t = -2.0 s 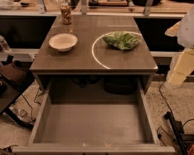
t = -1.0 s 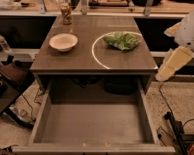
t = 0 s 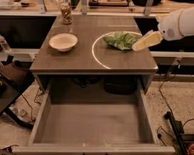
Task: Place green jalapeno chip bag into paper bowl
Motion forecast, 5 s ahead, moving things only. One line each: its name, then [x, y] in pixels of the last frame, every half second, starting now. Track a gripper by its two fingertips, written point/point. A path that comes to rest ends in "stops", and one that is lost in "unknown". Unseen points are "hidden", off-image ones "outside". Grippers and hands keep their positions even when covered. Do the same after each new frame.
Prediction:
green jalapeno chip bag: [122, 40] [122, 40] [122, 40] [122, 40] [122, 40] [120, 40] [119, 39] [118, 38] [117, 38] [116, 32] [112, 26]
robot gripper: [134, 48]/[156, 17] [130, 47]/[152, 17] [124, 44]/[145, 18] [120, 43]/[139, 21] [117, 46]/[136, 26] [116, 45]/[127, 31] [116, 43]/[121, 35] [115, 42]/[119, 35] [114, 41]/[119, 35] [113, 35]/[117, 28] [109, 28]/[112, 21]

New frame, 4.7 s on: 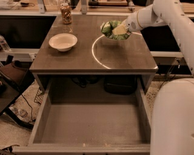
green jalapeno chip bag: [116, 30] [110, 23] [103, 18] [97, 15] [89, 16] [81, 18] [74, 21] [66, 23] [65, 24] [63, 26] [62, 30]
robot gripper: [113, 32]/[117, 26] [107, 26]/[110, 19] [100, 20]/[104, 14] [93, 17]/[97, 11] [86, 18]/[90, 12] [79, 20]/[83, 14] [72, 23]/[75, 16] [64, 25]/[68, 19] [63, 27]/[67, 20] [61, 29]/[65, 22] [59, 32]/[63, 25]

